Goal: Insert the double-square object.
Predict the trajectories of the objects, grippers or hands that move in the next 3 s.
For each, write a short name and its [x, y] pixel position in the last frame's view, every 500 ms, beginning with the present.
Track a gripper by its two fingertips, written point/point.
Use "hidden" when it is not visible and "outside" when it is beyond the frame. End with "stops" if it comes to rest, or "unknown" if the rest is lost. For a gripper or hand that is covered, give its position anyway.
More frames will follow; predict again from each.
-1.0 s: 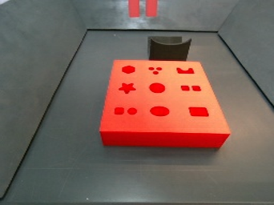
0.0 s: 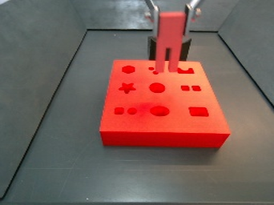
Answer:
red double-square peg: [170, 41] [187, 51] [200, 56] [205, 62] [200, 65] [198, 67] [197, 68]
robot gripper: [155, 36]/[186, 35] [173, 47]/[202, 45] [188, 52]/[214, 50] [194, 58]/[220, 56] [189, 61]/[215, 59] [187, 63]/[212, 62] [187, 64]/[212, 63]

